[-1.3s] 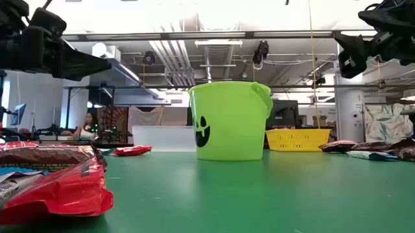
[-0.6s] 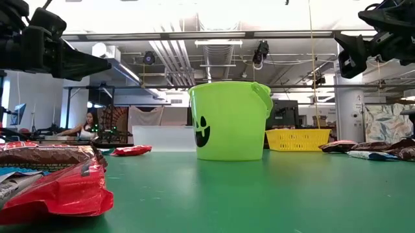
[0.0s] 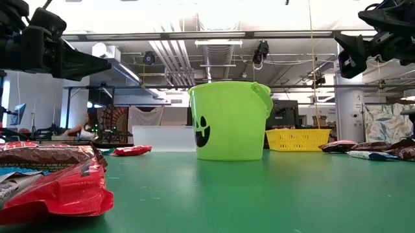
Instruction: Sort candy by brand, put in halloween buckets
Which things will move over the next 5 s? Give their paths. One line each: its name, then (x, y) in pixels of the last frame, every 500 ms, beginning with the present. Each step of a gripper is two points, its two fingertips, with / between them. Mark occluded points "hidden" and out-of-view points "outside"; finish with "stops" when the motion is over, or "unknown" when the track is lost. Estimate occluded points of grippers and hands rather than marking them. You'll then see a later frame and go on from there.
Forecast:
white and blue candy bar: (372, 155) (372, 155) (372, 155) (372, 155) (372, 155) (372, 155) (372, 155) (372, 155) (373, 155) (367, 154) (360, 151)
robot's left gripper: (110, 67)/(107, 64) (110, 67)/(107, 65) (110, 67)/(107, 64) (110, 65)/(107, 64) (106, 27)/(103, 17) (109, 32)/(106, 21) (121, 37)/(120, 28) (128, 35)/(129, 29) (128, 30)/(128, 25) (128, 30)/(128, 25) (130, 34)/(130, 28)
robot's right gripper: (356, 26)/(335, 45) (356, 26)/(335, 45) (356, 26)/(335, 45) (355, 28)/(334, 43) (331, 20)/(319, 40) (347, 78)/(359, 89) (351, 106)/(366, 110) (345, 129)/(361, 130) (355, 156)/(372, 154) (352, 157)/(358, 157) (346, 146)/(346, 146)

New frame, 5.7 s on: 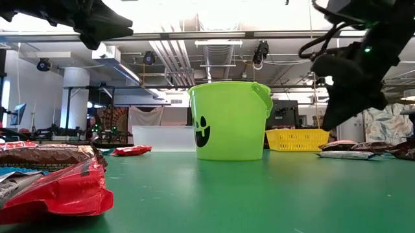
white and blue candy bar: (348, 155) (348, 155) (348, 155) (345, 155) (346, 155) (329, 88) (285, 38) hidden hidden hidden hidden
robot's left gripper: (133, 32)/(132, 25) (136, 32)/(135, 25) (137, 29)/(136, 22) (138, 29)/(137, 22) (138, 29)/(137, 22) (140, 26)/(139, 19) (144, 34)/(143, 27) (147, 40)/(147, 31) (148, 41)/(148, 30) (146, 72)/(145, 63) (139, 119)/(142, 120)
robot's right gripper: (326, 128)/(326, 128) (338, 125)/(339, 125) (336, 149)/(342, 147) (342, 179)/(346, 175) (336, 158)/(339, 157) (311, 84)/(314, 88) (270, 33)/(271, 39) (230, 56)/(233, 59) (219, 67)/(227, 71) (250, 47)/(256, 53) (262, 58)/(269, 63)

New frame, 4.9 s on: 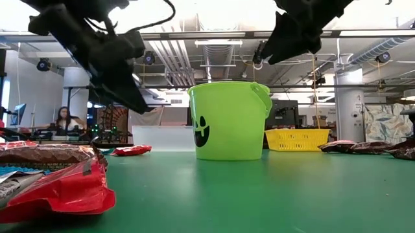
red candy packet: (131, 151) (131, 151) (134, 150) (135, 147) (149, 91) (157, 100) (163, 123) (170, 137) (174, 146) stops
robot's left gripper: (143, 113)/(146, 111) (131, 137)/(135, 140) (132, 152)/(137, 157) (134, 152)/(134, 152) (153, 86)/(153, 86) (158, 101)/(158, 101) (161, 126)/(162, 126) (160, 123)/(161, 123) (167, 83)/(169, 81) (165, 28)/(166, 20) (163, 13)/(163, 3)
robot's right gripper: (262, 57)/(270, 63) (261, 58)/(269, 63) (262, 58)/(270, 64) (262, 58)/(270, 64) (261, 58)/(269, 64) (255, 58)/(263, 65) (270, 64)/(273, 67) (279, 83)/(277, 81) (275, 106)/(272, 103) (269, 135)/(266, 129) (264, 148)/(261, 140)

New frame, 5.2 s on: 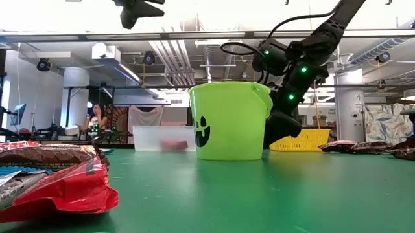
white and blue candy bar: hidden hidden hidden (265, 149) (265, 149) (265, 149) (266, 150) (275, 148) (283, 146) (295, 148) (306, 150)
robot's right gripper: (257, 148)/(255, 139) (259, 151)/(257, 147) (259, 145)/(259, 145) (272, 115)/(272, 115) (272, 133)/(272, 133) (272, 137)/(274, 136) (268, 151)/(272, 148) (270, 154)/(271, 154) (291, 142)/(291, 142) (320, 133)/(321, 134) (310, 127)/(319, 132)

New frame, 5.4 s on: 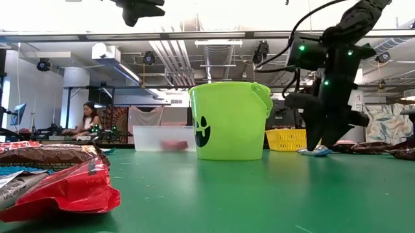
white and blue candy bar: (315, 151) (293, 121) (267, 83) hidden hidden hidden hidden hidden hidden hidden hidden
brown candy packet: (49, 159) (49, 159) (49, 159) (49, 159) (49, 159) (49, 159) (49, 159) (50, 158) (58, 149) (93, 102) (159, 18)
robot's left gripper: (164, 12)/(164, 4) (164, 15)/(163, 7) (159, 11)/(156, 0) (141, 5)/outside outside (96, 77)/(90, 63) (70, 144)/(50, 145) (48, 132)/(13, 122) (42, 175)/(10, 184) (72, 133)/(65, 134) (165, 24)/(166, 24)
robot's right gripper: (312, 151)/(323, 152) (313, 150)/(315, 151) (284, 85)/(286, 86) (246, 77)/(248, 79) (248, 59)/(251, 68) (268, 29)/(267, 42) (267, 32)/(266, 46) (267, 34)/(268, 48) (267, 34)/(267, 48) (267, 25)/(264, 39) outside/(215, 10)

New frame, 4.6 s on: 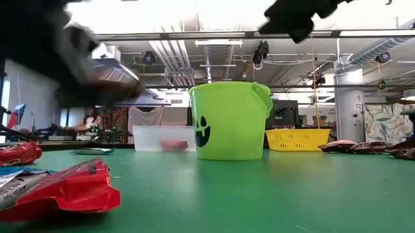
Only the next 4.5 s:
brown candy packet: (100, 93) (162, 19) (170, 18) (192, 26) (246, 54) (288, 83) (284, 116) (290, 143) stops
robot's left gripper: (108, 96)/(105, 96) (167, 29)/(168, 29) (174, 22)/(175, 22) (173, 21)/(175, 20) (169, 18)/(172, 17) (148, 35)/(145, 33) (132, 53)/(126, 51) (122, 58)/(117, 53) (130, 50)/(128, 48) (133, 52)/(132, 50)
robot's right gripper: (263, 17)/(258, 32) outside/(211, 12) outside/(191, 16) (185, 2)/(186, 6) (222, 21)/(223, 23) (293, 82)/(295, 82) (281, 105)/(283, 105) (286, 109)/(294, 110) (289, 75)/(296, 81) (379, 95)/(391, 96)

